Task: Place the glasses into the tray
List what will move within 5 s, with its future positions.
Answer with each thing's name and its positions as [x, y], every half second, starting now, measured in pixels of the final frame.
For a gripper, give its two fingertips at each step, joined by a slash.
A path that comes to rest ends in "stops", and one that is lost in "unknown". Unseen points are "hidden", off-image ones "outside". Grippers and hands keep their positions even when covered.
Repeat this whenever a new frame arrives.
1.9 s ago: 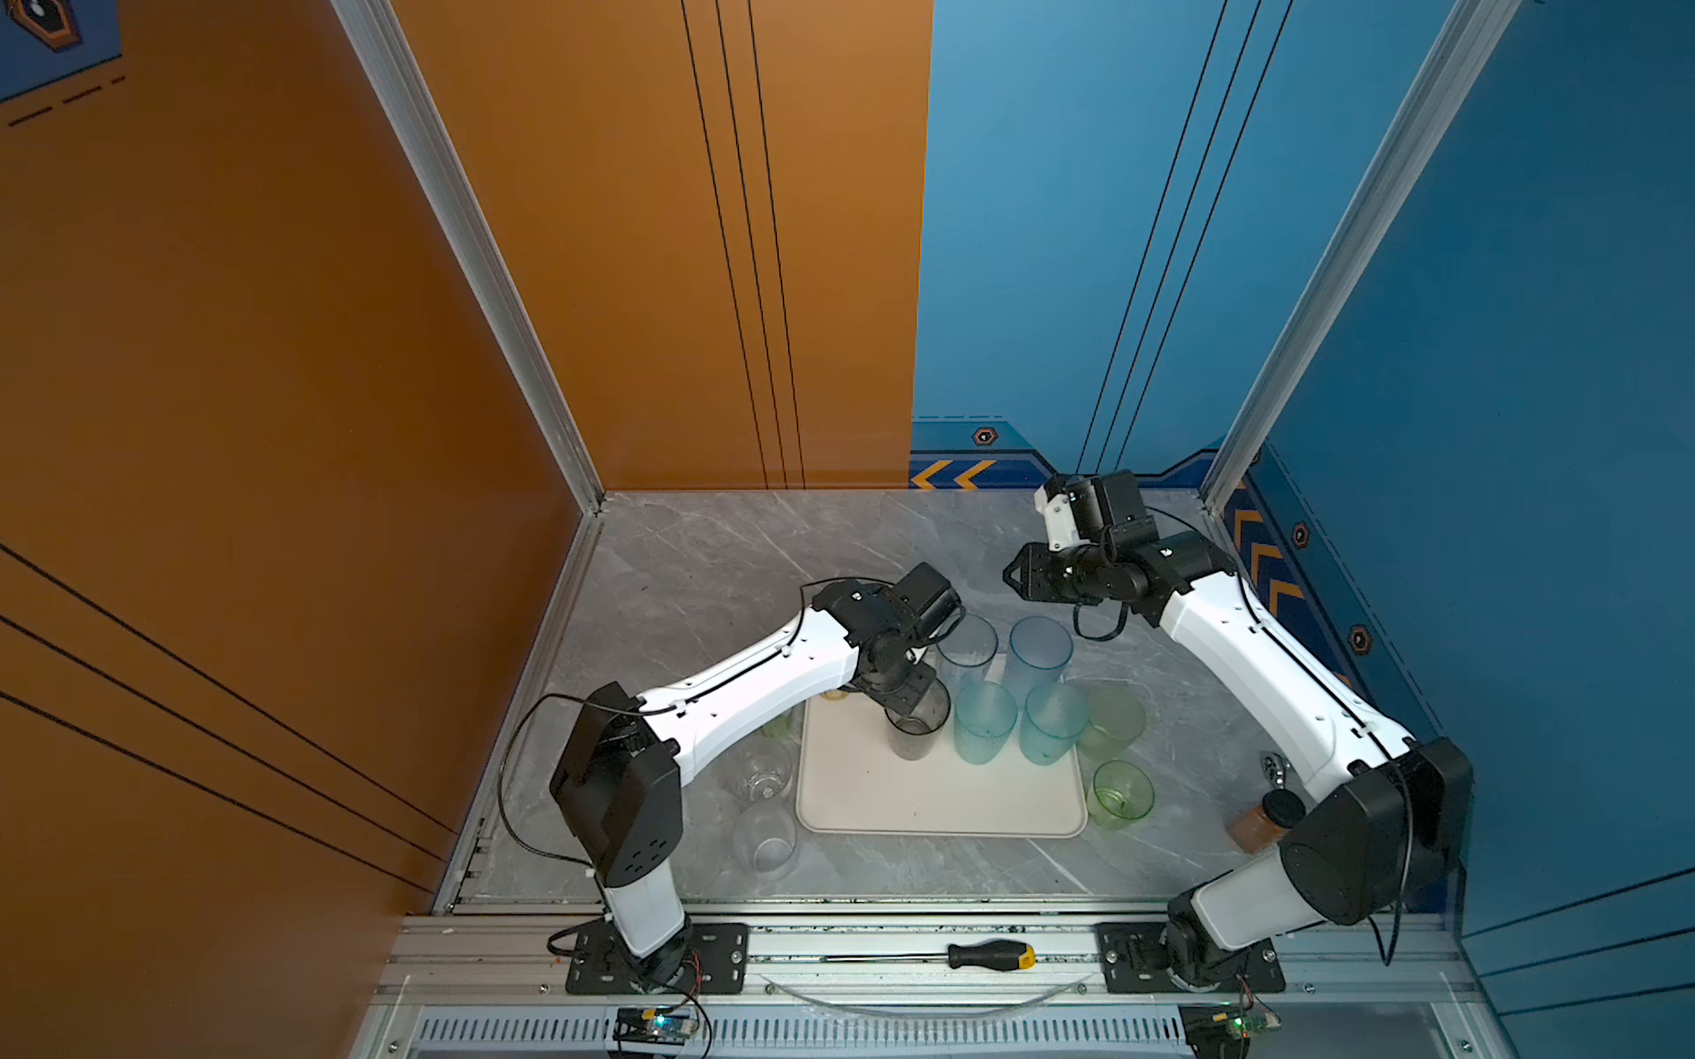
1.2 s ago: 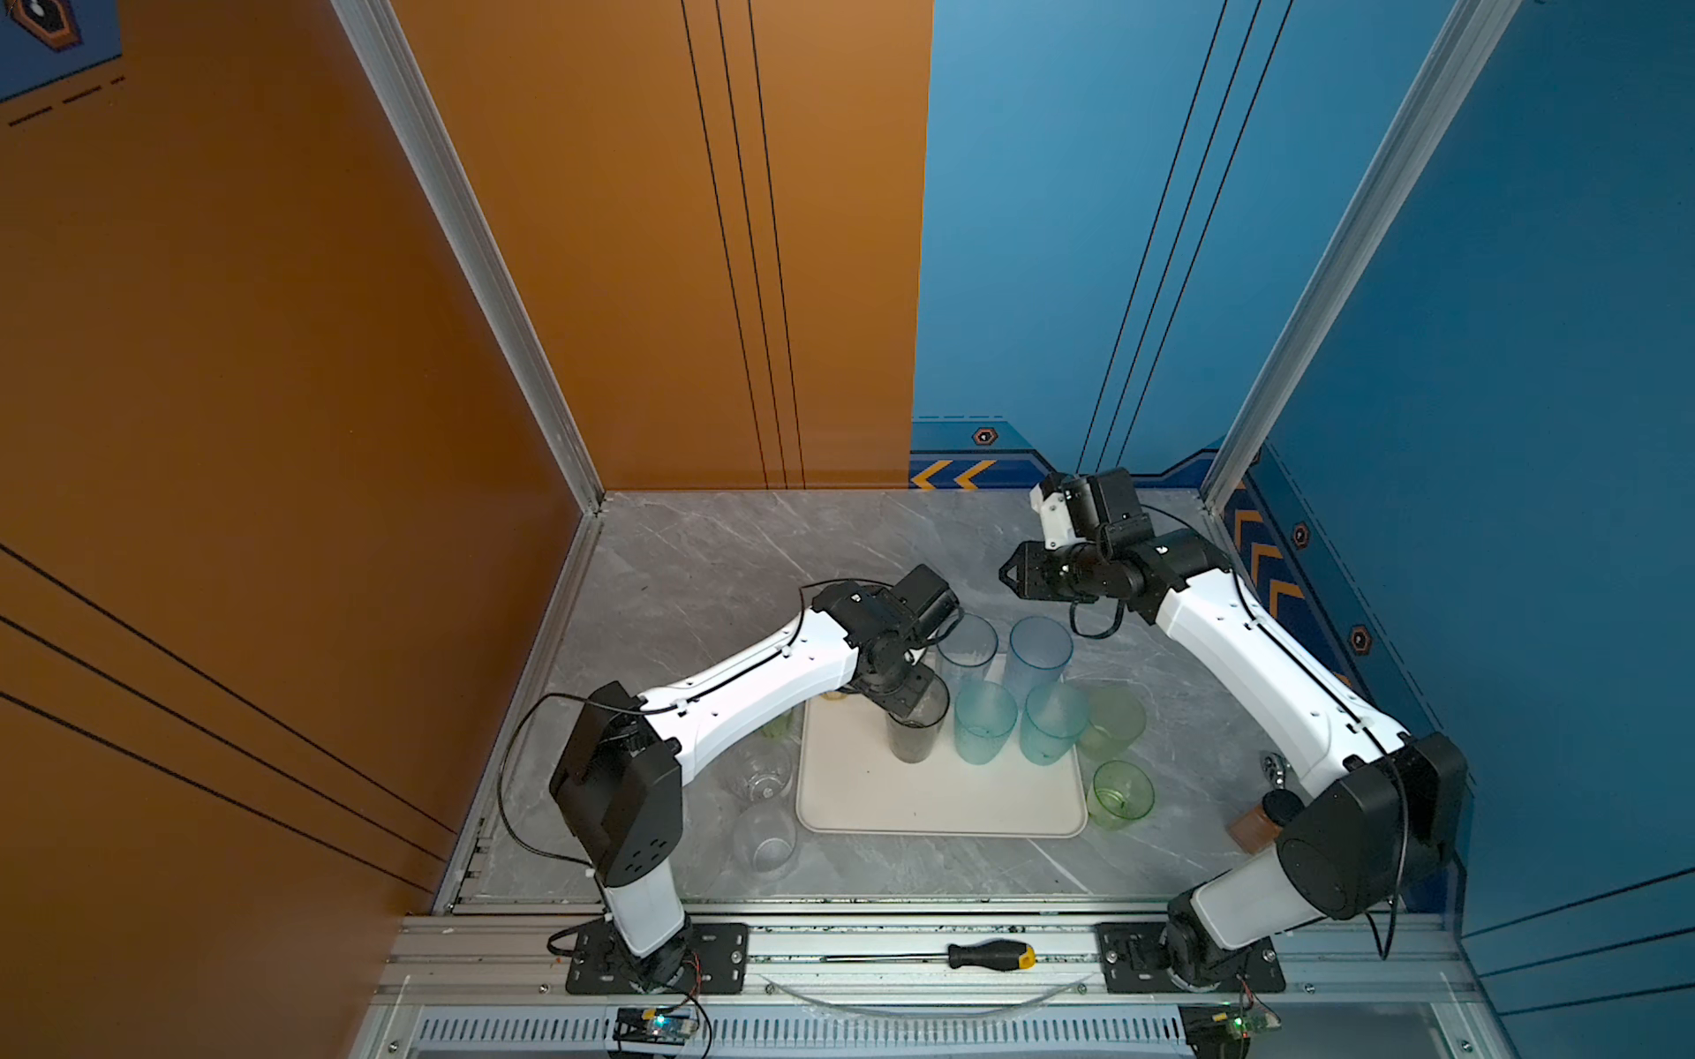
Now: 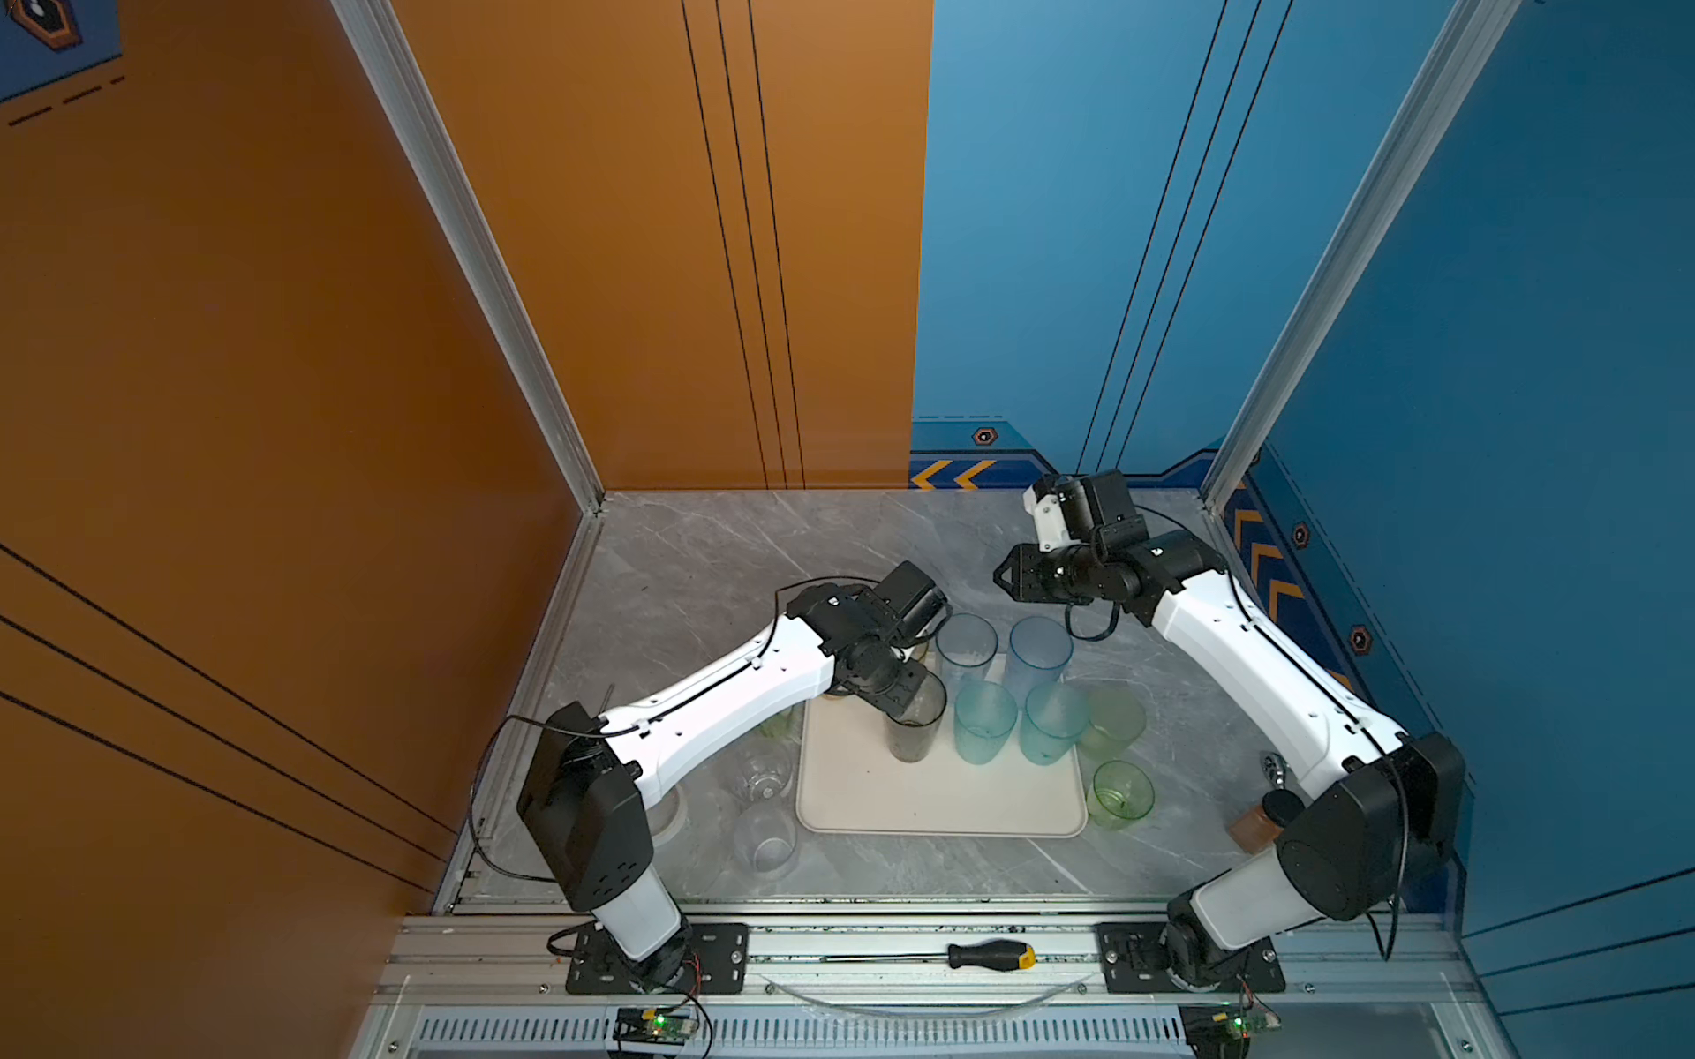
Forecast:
tall green glass: [765, 691] [765, 691] [765, 691] [765, 691] [765, 691] [765, 691] [765, 691] [765, 691] [765, 690] [761, 676] [755, 642]
robot's left gripper: [883, 683]/[894, 690] [885, 678]/[895, 684] [862, 634]/[873, 639] [730, 631]/[742, 632] [711, 681]/[723, 680] [725, 674]/[736, 672] [727, 674]/[739, 672] [728, 676]/[738, 675] [733, 679]/[736, 679] [727, 672]/[729, 672] [716, 634]/[718, 634]

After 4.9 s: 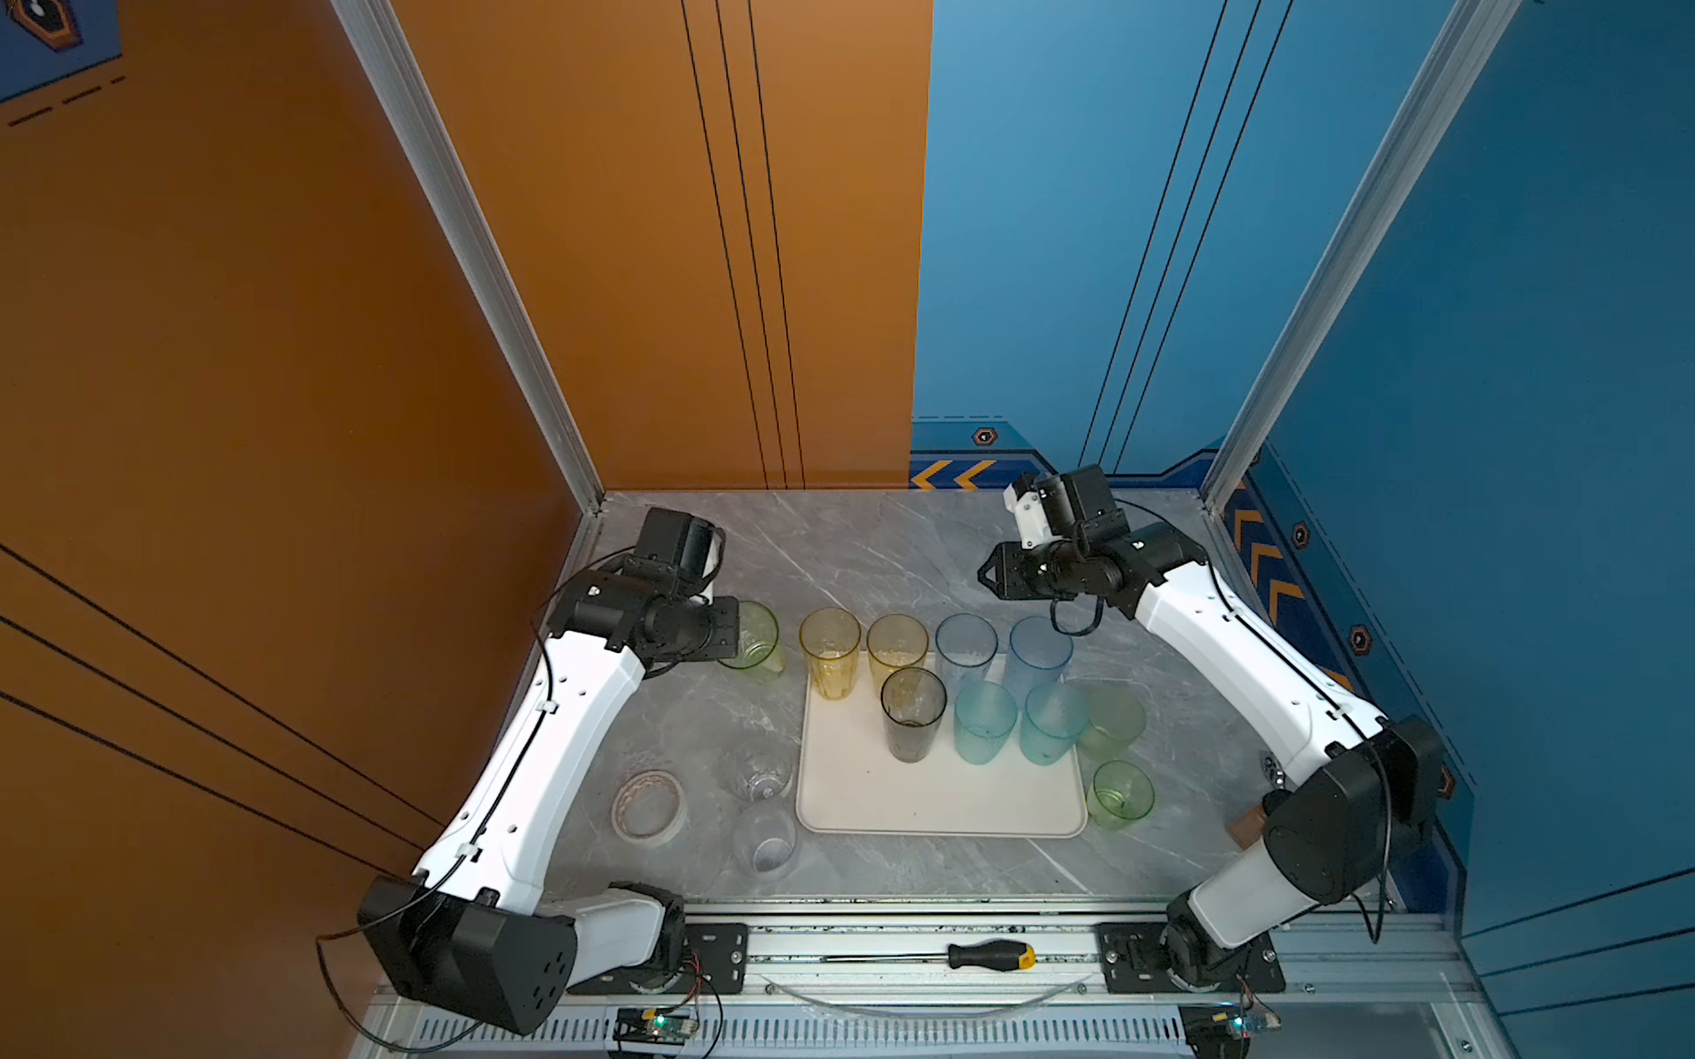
tall green glass: [752, 638] [788, 678] [818, 702] [836, 708] stops
robot's left gripper: [715, 636]/[717, 636] [741, 664]/[743, 664] [799, 692]/[801, 692] [810, 690]/[813, 690] [812, 686]/[814, 687] [813, 686]/[815, 687] [808, 688]/[818, 692] [805, 681]/[816, 685] [773, 634]/[786, 637] [704, 574]/[719, 572] [644, 554]/[664, 550]
robot's right gripper: [982, 575]/[1002, 575] [977, 579]/[997, 579] [985, 582]/[1005, 581] [989, 582]/[1011, 581] [991, 583]/[1012, 583] [989, 586]/[1010, 586] [989, 587]/[1009, 586] [989, 587]/[1009, 586] [989, 587]/[1009, 587] [908, 599]/[925, 590] [779, 761]/[790, 746]

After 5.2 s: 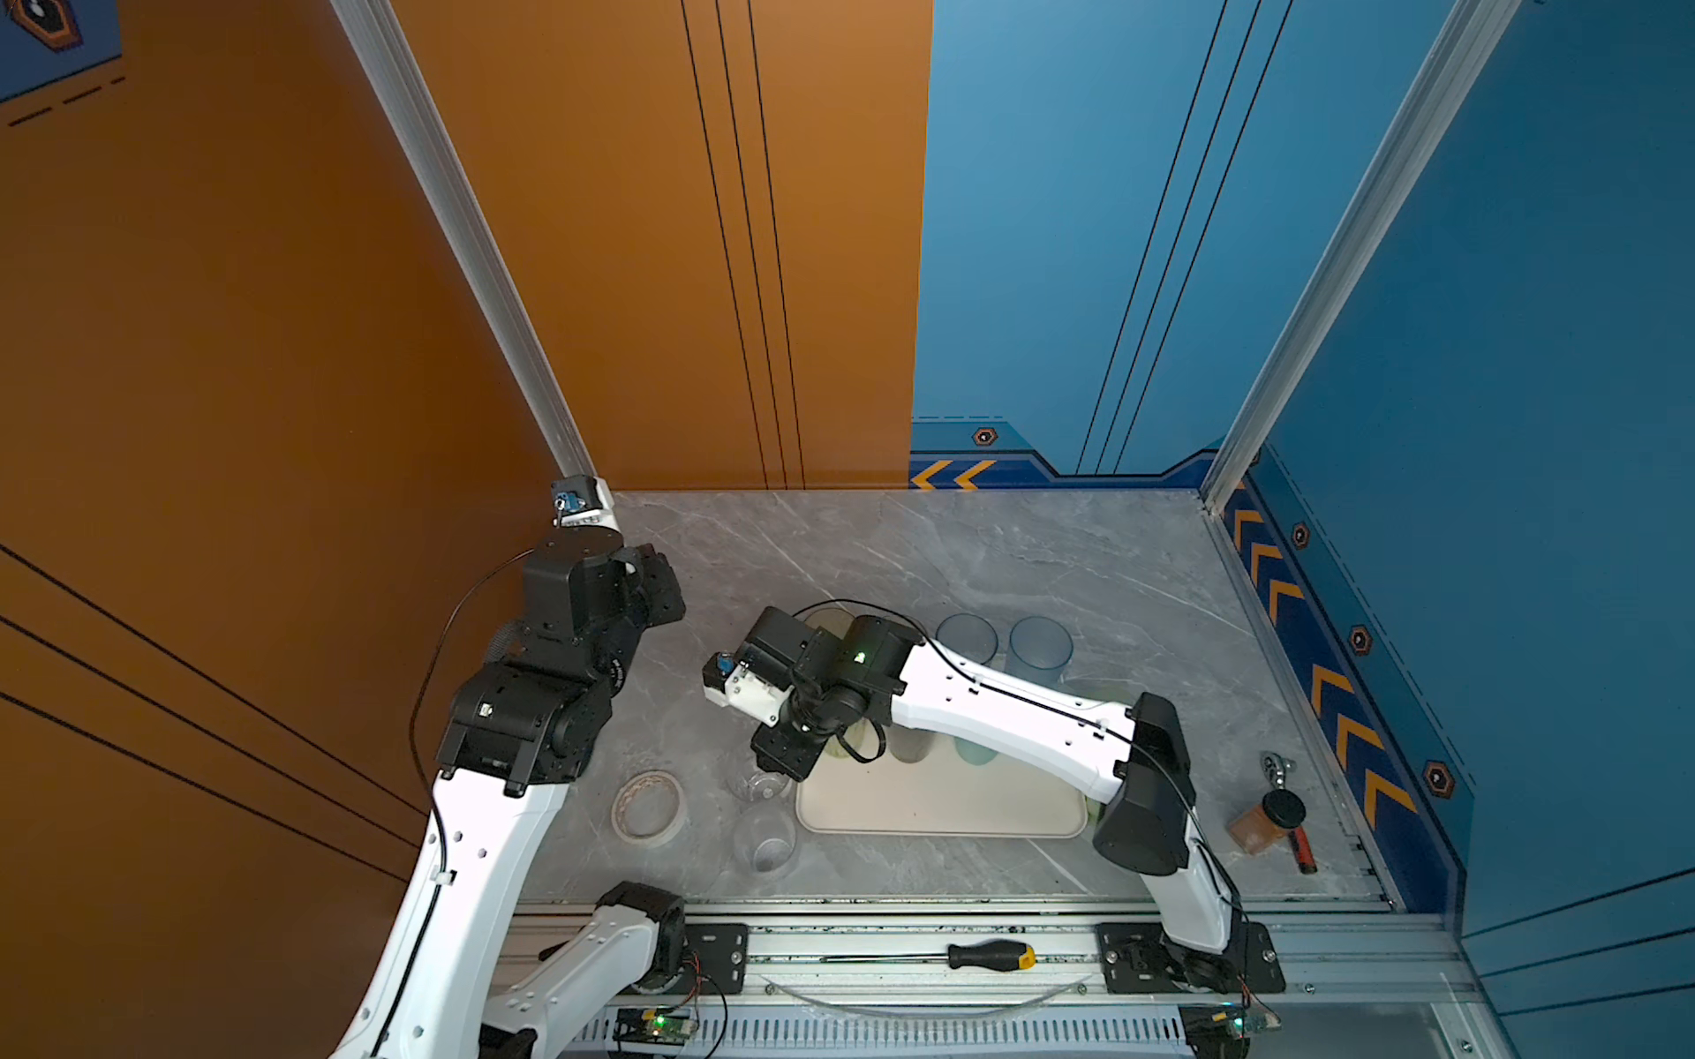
clear faceted glass: [763, 776] [763, 776] [763, 776] [760, 776] [757, 776] [755, 778] [737, 755] [760, 719] [823, 756] [845, 792] [836, 791]
robot's left gripper: [632, 555]/[652, 550] [609, 562]/[631, 556] [604, 566]/[627, 560] [602, 570]/[625, 563] [601, 572]/[624, 565] [600, 575]/[624, 568] [606, 588]/[629, 582] [608, 593]/[631, 587] [626, 609]/[647, 604] stops
robot's right gripper: [766, 763]/[775, 748] [764, 749]/[773, 735] [769, 748]/[779, 734] [772, 753]/[781, 741] [774, 756]/[780, 746] [773, 750]/[774, 749] [760, 734]/[761, 733] [765, 665]/[766, 664] [858, 723]/[858, 722] [852, 760]/[853, 759] [853, 757]/[854, 756]

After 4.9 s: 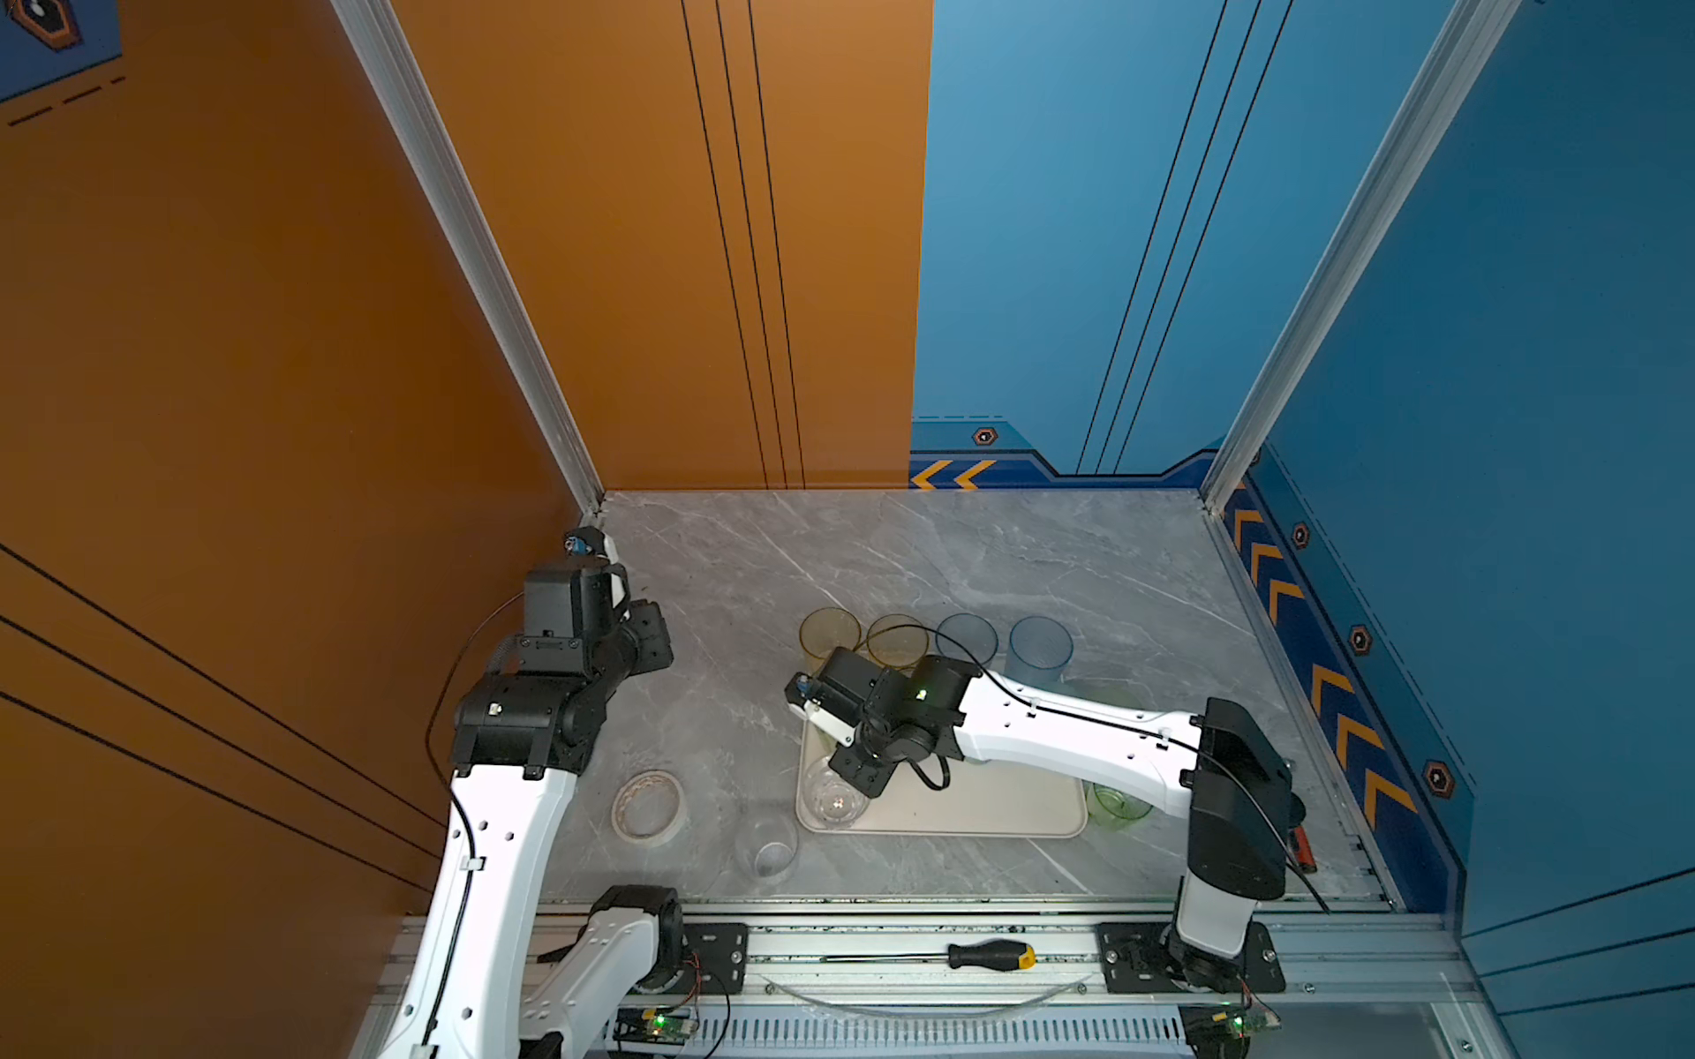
robot's left gripper: [630, 622]/[652, 617] [630, 620]/[652, 615] [631, 623]/[653, 618] [631, 624]/[653, 619] [632, 630]/[653, 626] [640, 668]/[660, 664] [657, 693]/[675, 690] [722, 732]/[735, 731] [717, 787]/[730, 784] [718, 813]/[729, 809] [732, 823]/[744, 820]
robot's right gripper: [852, 758]/[852, 757] [848, 756]/[848, 755] [843, 752]/[844, 751] [840, 757]/[844, 751] [838, 756]/[844, 747] [838, 746]/[844, 737] [868, 701]/[877, 689] [1019, 571]/[1039, 567] [1078, 584]/[1097, 585] [1048, 592]/[1066, 592] [1027, 601]/[1044, 601]

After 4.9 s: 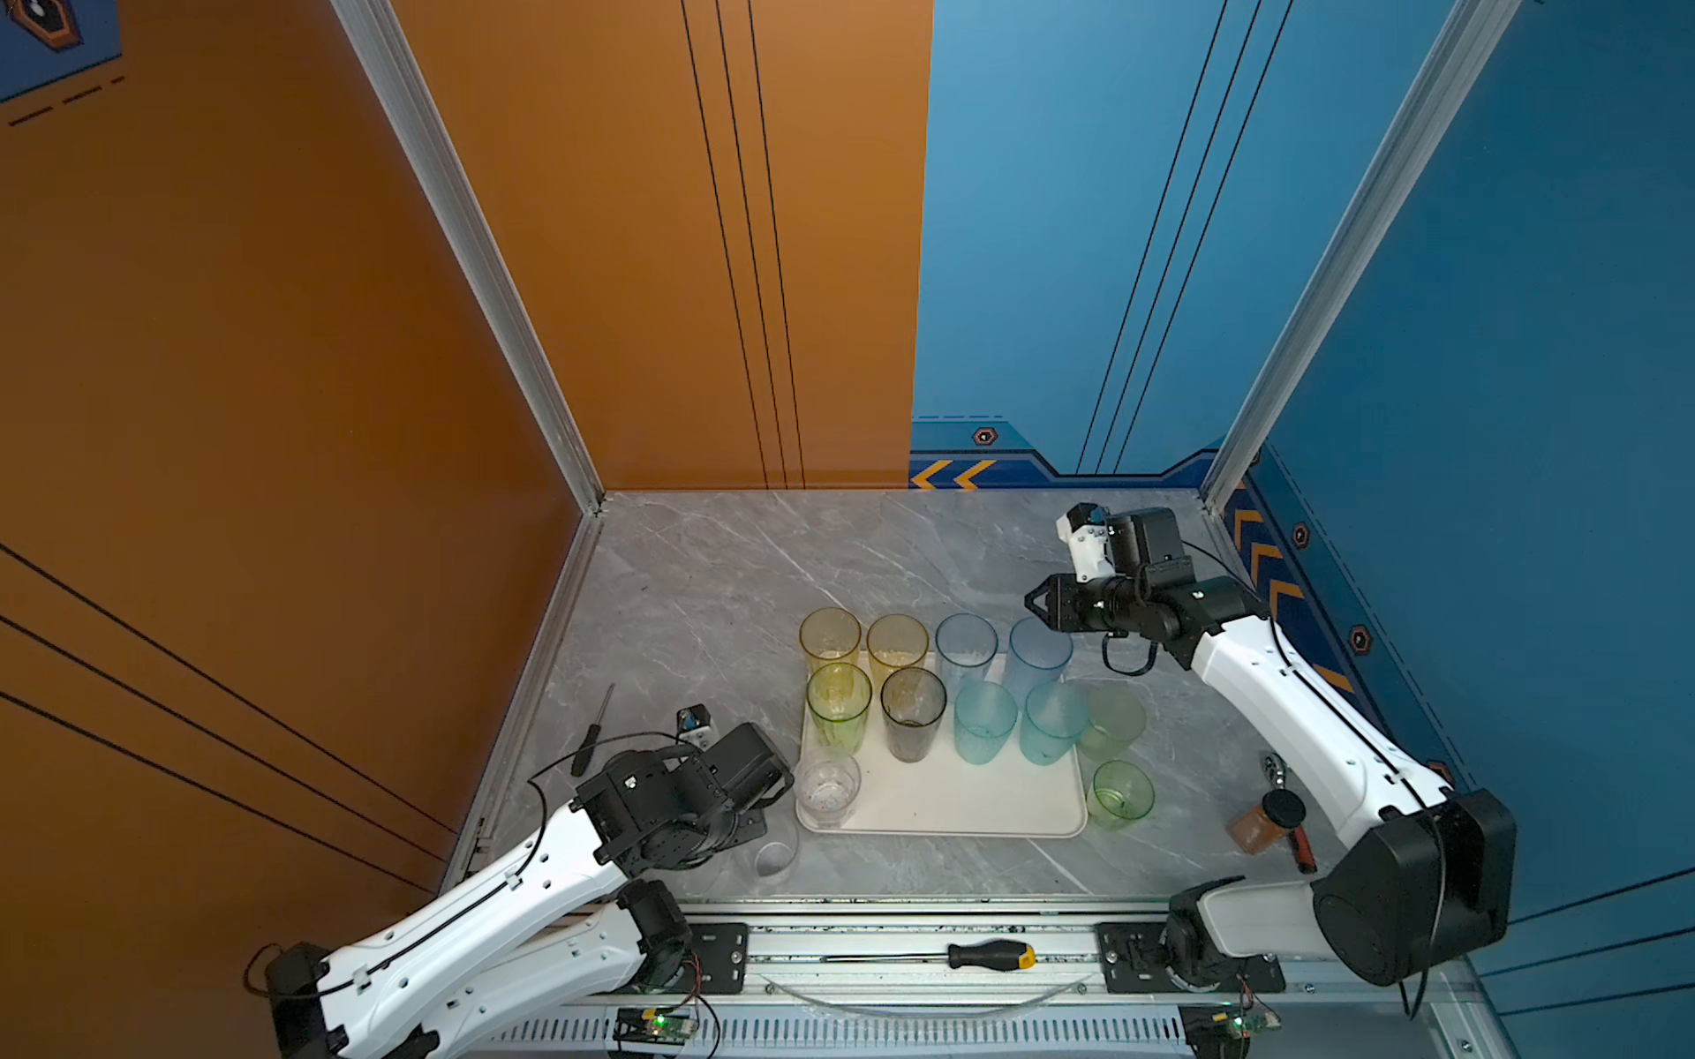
clear smooth glass: [768, 847] [768, 847] [768, 847] [768, 847] [769, 846] [778, 839] [813, 824] [848, 809] [897, 766] [906, 771] [904, 786]
robot's left gripper: [728, 818]/[740, 814] [726, 836]/[737, 832] [722, 842]/[735, 838] [728, 854]/[740, 850] [731, 852]/[736, 851] [739, 849]/[740, 848] [759, 849]/[760, 849] [816, 807]/[818, 807] [871, 749]/[872, 749] [881, 754]/[882, 754] [879, 768]/[880, 769]

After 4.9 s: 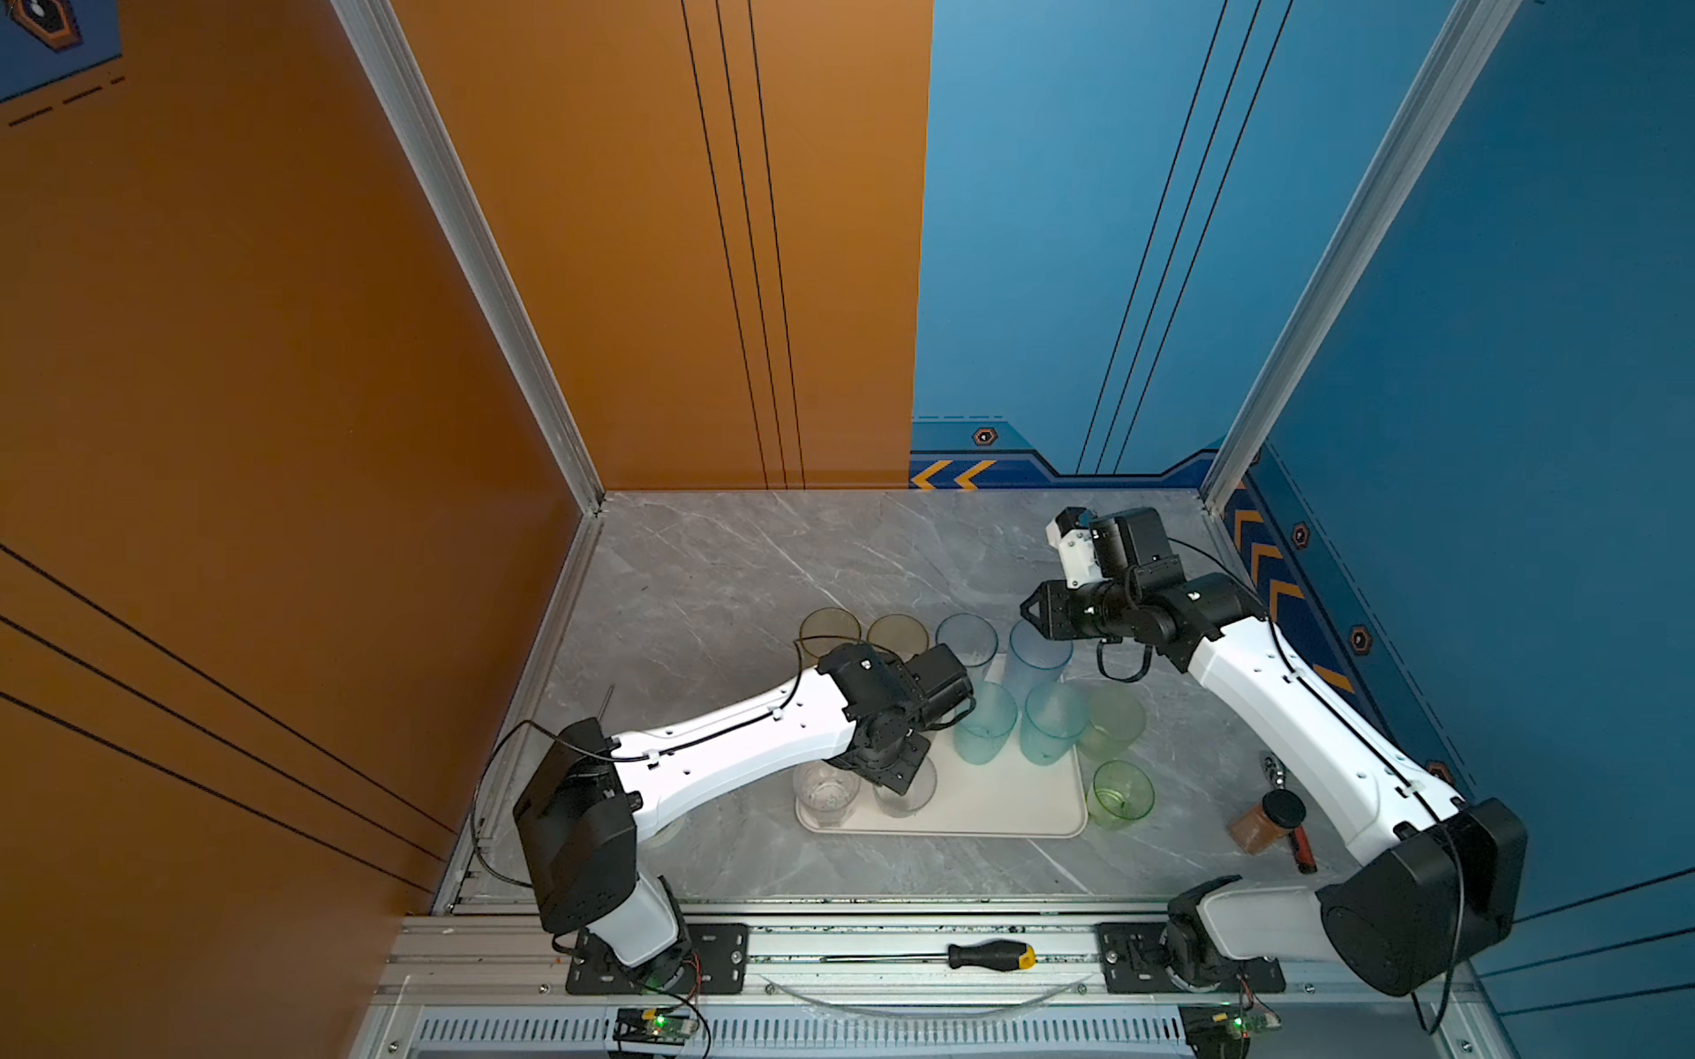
robot's left gripper: [880, 765]/[881, 766] [879, 770]/[880, 771] [873, 772]/[875, 774] [870, 771]/[875, 775] [870, 770]/[879, 775] [869, 760]/[878, 766] [878, 764]/[886, 770] [878, 696]/[887, 700] [751, 595]/[762, 594] [766, 593]/[775, 593] [774, 591]/[782, 590]
robot's right gripper: [1025, 610]/[1043, 609] [1021, 608]/[1039, 607] [1017, 610]/[1035, 609] [1015, 611]/[1033, 610] [1015, 612]/[1033, 610] [1013, 613]/[1031, 611] [1016, 614]/[1035, 612] [1041, 617]/[1061, 616] [1123, 661]/[1143, 666] [1153, 733]/[1167, 739] [1154, 777]/[1166, 783]

